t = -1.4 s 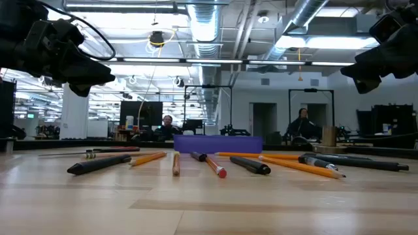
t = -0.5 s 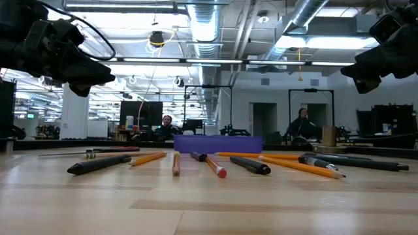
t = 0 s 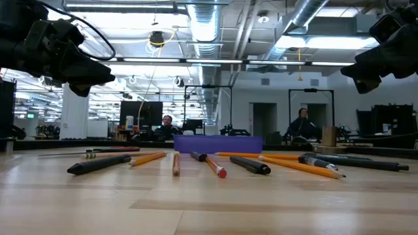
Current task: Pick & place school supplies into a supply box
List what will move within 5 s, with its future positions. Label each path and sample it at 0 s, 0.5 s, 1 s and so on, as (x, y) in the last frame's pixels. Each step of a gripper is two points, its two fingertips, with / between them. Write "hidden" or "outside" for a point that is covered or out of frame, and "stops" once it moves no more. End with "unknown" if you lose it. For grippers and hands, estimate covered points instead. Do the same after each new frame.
robot's left gripper: (114, 80)/(111, 75) (115, 76)/(112, 70) (119, 66)/(117, 60) (120, 84)/(120, 78) (132, 101)/(135, 98) (127, 119)/(131, 118) (122, 122)/(125, 121) (122, 121)/(127, 120) (134, 139)/(139, 138) (136, 140)/(142, 141) (131, 141)/(137, 142)
robot's right gripper: (355, 63)/(342, 74) (355, 64)/(341, 73) (350, 8)/(336, 20) outside/(341, 0) (327, 43)/(323, 51) (335, 58)/(327, 64) (336, 80)/(327, 86) (334, 83)/(325, 89) stops

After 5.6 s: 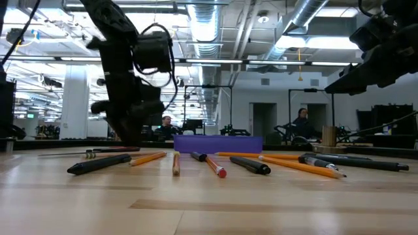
black and red scissors: (94, 151) (96, 152) (94, 152) (99, 150) (99, 138) (111, 126) (147, 105) (195, 104) (221, 120) (223, 133) hidden
robot's left gripper: (130, 148)/(137, 150) (126, 158)/(133, 160) (125, 160)/(131, 162) (127, 161)/(129, 161) (134, 145)/(135, 145) (143, 134)/(144, 135) (175, 106)/(175, 107) (219, 106)/(219, 107) (243, 123)/(243, 123) (244, 137)/(245, 138) (245, 136)/(246, 137)

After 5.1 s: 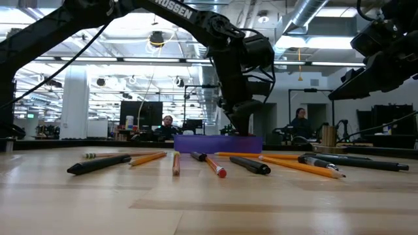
robot's left gripper: (245, 136)/(246, 137) (246, 135)/(247, 137) (236, 129)/(240, 132) (203, 69)/(207, 70) (149, 33)/(157, 31) (36, 46)/(49, 39) outside outside outside outside outside

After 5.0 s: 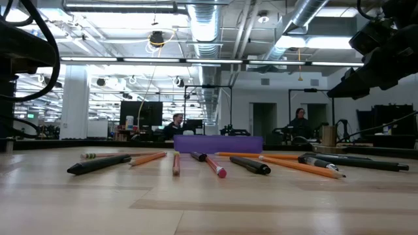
slim black pen: hidden hidden hidden hidden (3, 85) (42, 83) (136, 89) (183, 98) (200, 109) (217, 120) hidden
robot's left gripper: outside outside outside outside outside (43, 87)/(45, 88) (146, 89)/(147, 89) (192, 96)/(193, 96) (210, 89)/(211, 89) (225, 119)/(226, 119) (222, 126)/(222, 126)

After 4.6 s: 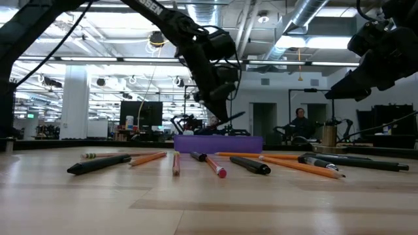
tan pencil with green ferrule: (121, 155) (121, 155) (121, 155) (121, 155) (121, 155) (121, 155) (121, 155) (121, 155) (124, 151) (127, 146) (129, 141)
robot's left gripper: (227, 123)/(227, 123) (220, 127)/(221, 127) (219, 124)/(222, 125) (194, 76)/(198, 75) (152, 106)/(158, 107) (139, 123)/(144, 124) (132, 140)/(138, 142) (128, 152)/(134, 154) (124, 163)/(130, 166) (129, 165)/(129, 165) (134, 149)/(134, 150)
robot's right gripper: (332, 92)/(326, 98) (333, 94)/(327, 100) (333, 94)/(328, 100) (334, 96)/(329, 103) (334, 96)/(329, 103) (334, 96)/(329, 103) (336, 100)/(331, 106) stops

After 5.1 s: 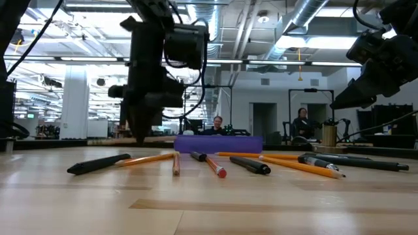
tan pencil with green ferrule: (130, 140) (160, 122) (191, 104) (210, 104) (218, 121) hidden hidden hidden hidden hidden hidden
robot's left gripper: (135, 142)/(135, 142) (171, 108)/(171, 108) (200, 99)/(200, 99) (213, 106)/(213, 106) (218, 128)/(218, 128) (217, 131)/(218, 132) (213, 115)/(216, 115) (185, 70)/(189, 69) (140, 76)/(147, 75) (107, 60)/(115, 56) (85, 107)/(97, 105)
robot's right gripper: (336, 102)/(331, 108) (336, 102)/(331, 108) (336, 102)/(331, 108) (336, 102)/(331, 108) (336, 104)/(331, 110) (336, 105)/(331, 110) (337, 105)/(332, 111) (337, 105)/(332, 110) (337, 105)/(332, 110) (337, 104)/(333, 111) (347, 102)/(339, 109)

